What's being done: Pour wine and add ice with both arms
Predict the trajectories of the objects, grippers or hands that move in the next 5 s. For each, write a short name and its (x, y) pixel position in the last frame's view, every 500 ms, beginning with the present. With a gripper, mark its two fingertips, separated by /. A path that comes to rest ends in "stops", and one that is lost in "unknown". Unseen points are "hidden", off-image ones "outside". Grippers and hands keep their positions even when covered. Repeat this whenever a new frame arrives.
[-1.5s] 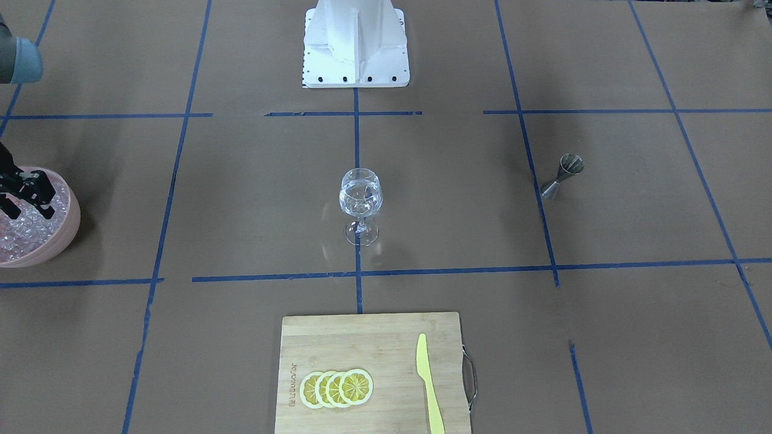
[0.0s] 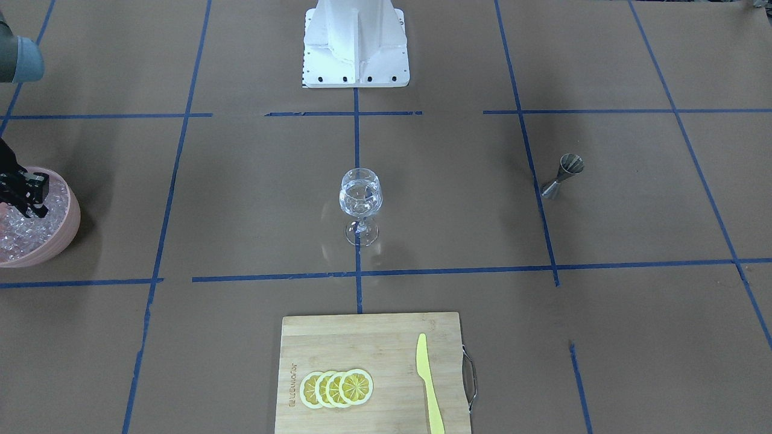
clear ice cube: (34, 213) (29, 197) (52, 182) (130, 172) (207, 161) (283, 155) (350, 154) (370, 174) (367, 183) (363, 193) (361, 200)
robot's right gripper: (48, 217)/(38, 217) (48, 210)/(38, 210) (42, 185)/(32, 187) (107, 185)/(95, 187) (215, 166)/(202, 169) (306, 151)/(295, 154) (363, 157)/(351, 158) (379, 179)/(367, 180) (373, 186)/(361, 187) (370, 186)/(356, 187) (391, 177)/(339, 180)

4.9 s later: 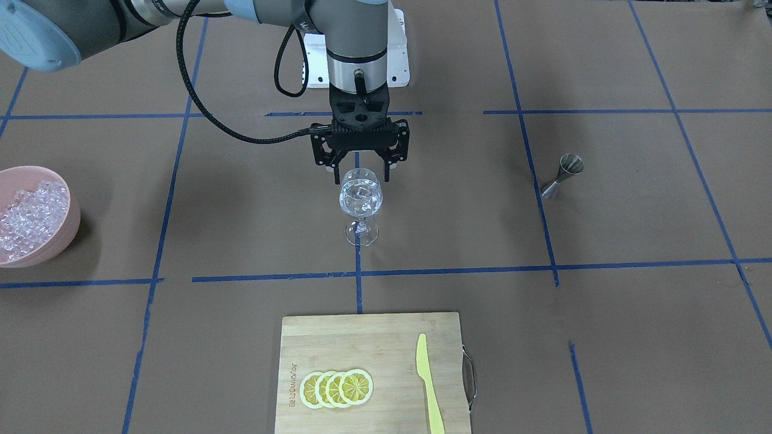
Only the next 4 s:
robot's right gripper: (385, 181)/(344, 183) (377, 170)/(322, 173) (251, 189)/(189, 195) (75, 208)/(4, 221) outside outside outside stops

